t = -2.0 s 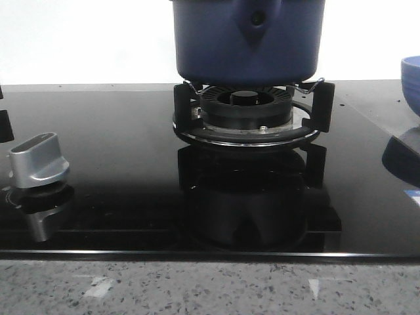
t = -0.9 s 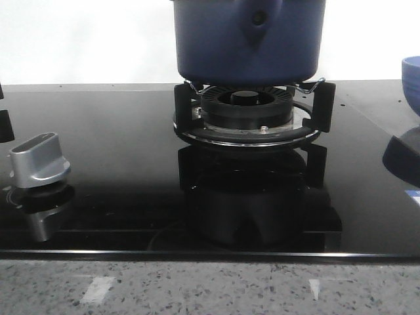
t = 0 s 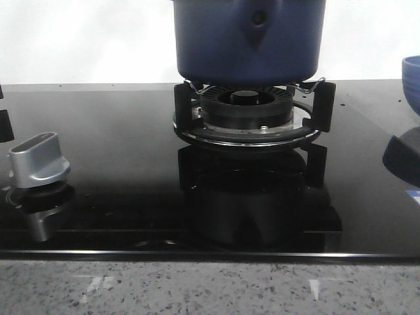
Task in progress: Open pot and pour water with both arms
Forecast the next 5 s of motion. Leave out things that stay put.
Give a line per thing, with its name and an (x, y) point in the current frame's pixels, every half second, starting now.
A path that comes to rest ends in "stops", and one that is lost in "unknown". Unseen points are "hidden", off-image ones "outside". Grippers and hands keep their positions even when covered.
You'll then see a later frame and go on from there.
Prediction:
blue bowl: (412, 84) (411, 83) (408, 35) (406, 6) hidden hidden hidden hidden hidden hidden hidden

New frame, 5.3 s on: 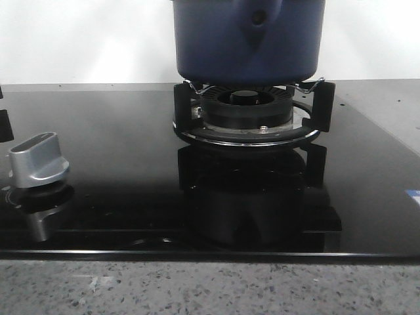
blue bowl: hidden hidden hidden hidden hidden (418, 38) (419, 75) stops

